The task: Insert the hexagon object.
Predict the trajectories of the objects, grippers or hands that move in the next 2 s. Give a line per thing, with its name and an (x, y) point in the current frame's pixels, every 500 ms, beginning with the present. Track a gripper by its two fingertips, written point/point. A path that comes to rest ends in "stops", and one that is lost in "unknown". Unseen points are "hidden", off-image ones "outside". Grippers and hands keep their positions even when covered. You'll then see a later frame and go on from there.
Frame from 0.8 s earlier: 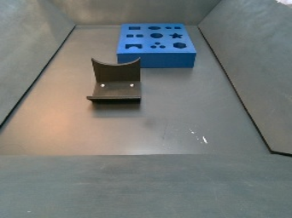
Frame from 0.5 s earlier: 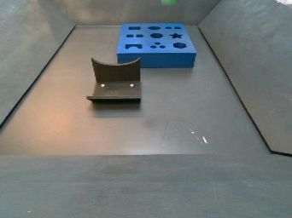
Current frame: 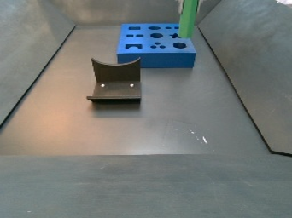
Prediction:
green hexagonal peg: (188, 16) (184, 22) (182, 28) (184, 32) (182, 40)
robot gripper: (180, 13)/(198, 13) (176, 19)/(193, 20) (175, 24)/(191, 25) (177, 29)/(193, 30) (175, 37)/(190, 38)

